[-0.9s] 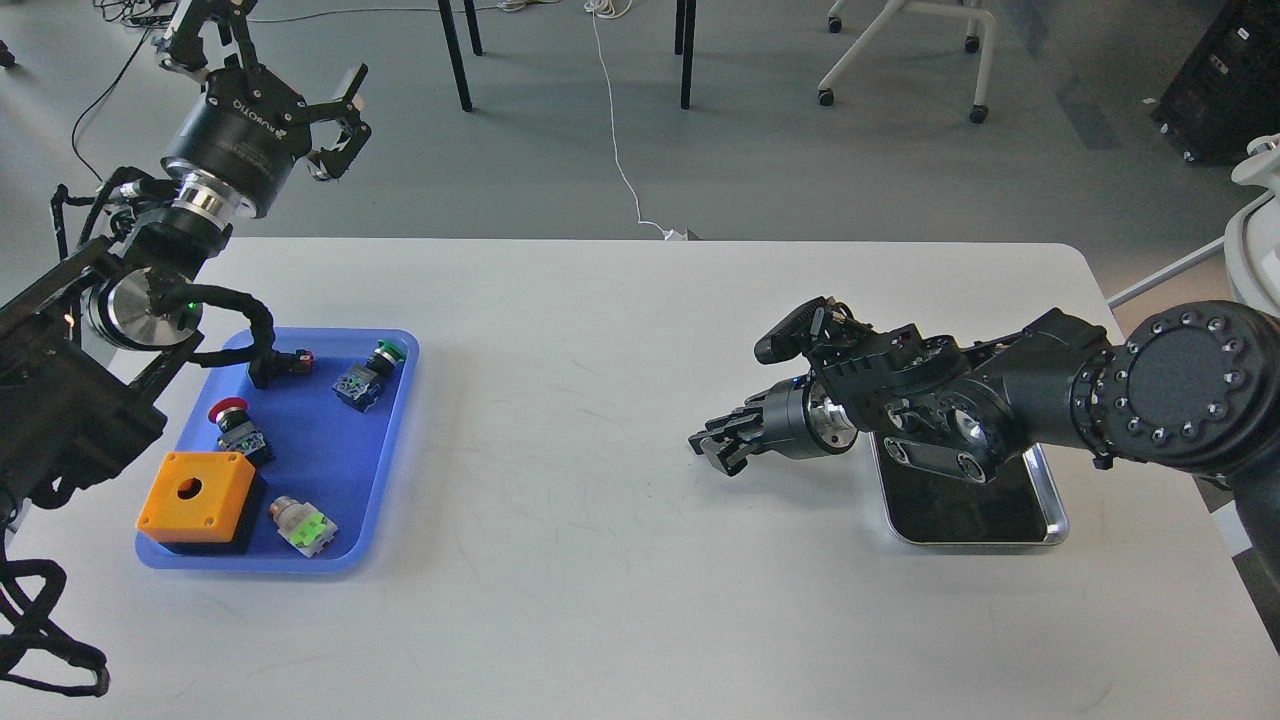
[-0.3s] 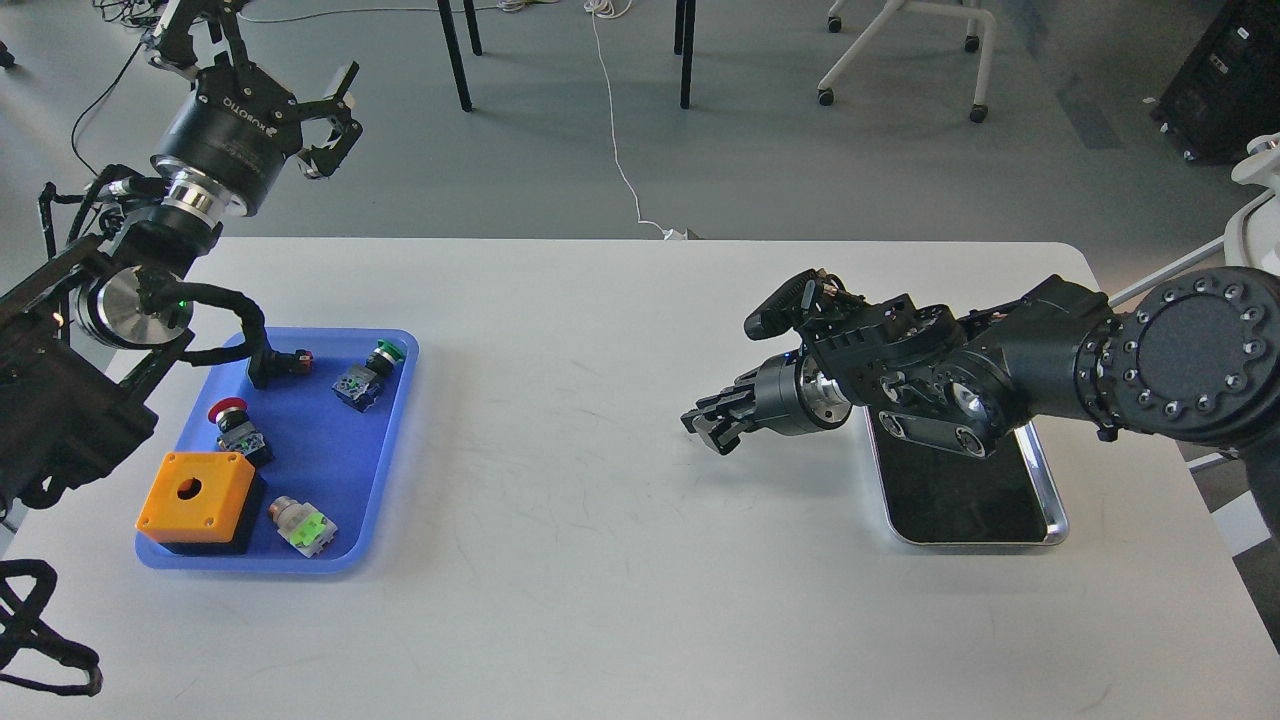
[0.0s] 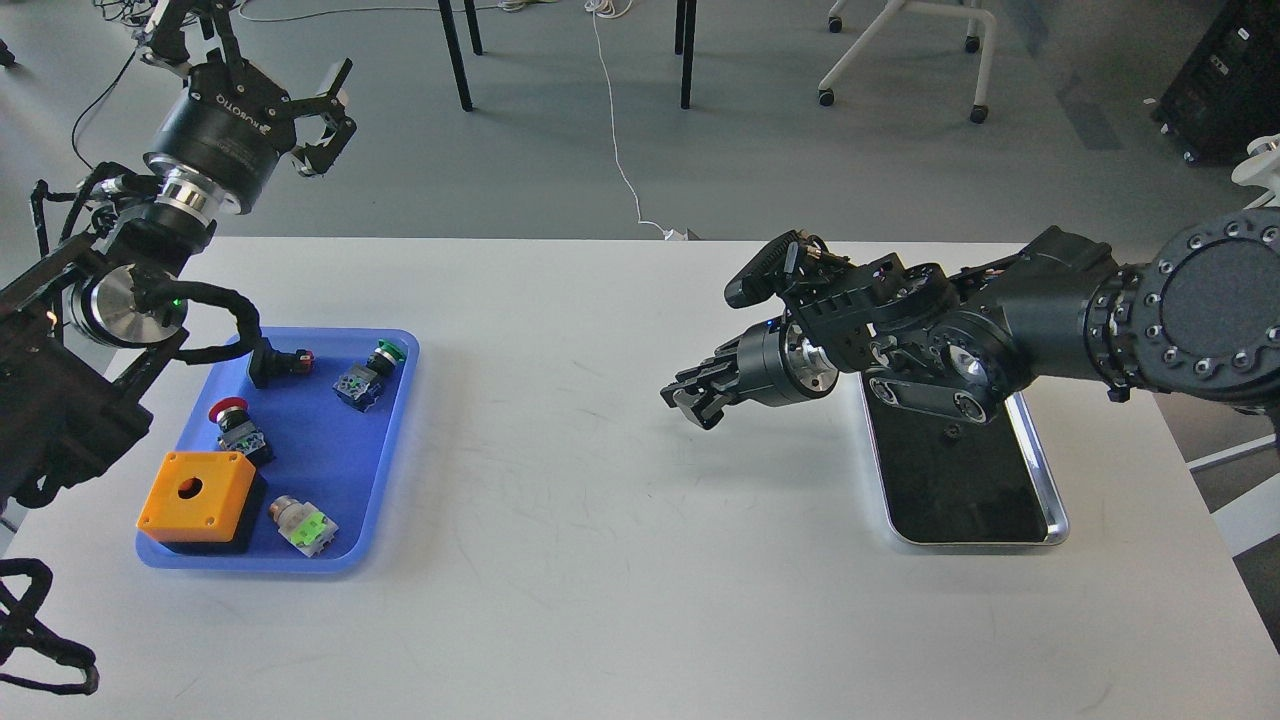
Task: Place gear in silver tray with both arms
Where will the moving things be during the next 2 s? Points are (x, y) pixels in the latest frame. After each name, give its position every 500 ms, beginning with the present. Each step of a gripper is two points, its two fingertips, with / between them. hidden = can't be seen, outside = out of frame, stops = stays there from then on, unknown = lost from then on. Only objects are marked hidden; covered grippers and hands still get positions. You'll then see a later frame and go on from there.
small black gear: (672, 396) (842, 362) (925, 461) (930, 484) (930, 484)
robot's left gripper: outside/(337, 60) outside/(342, 61) outside/(353, 67) stops
robot's right gripper: (671, 397)/(680, 386) (852, 365)/(863, 356) (923, 464)/(935, 454) (921, 501)/(954, 473) (884, 251)/(943, 238)

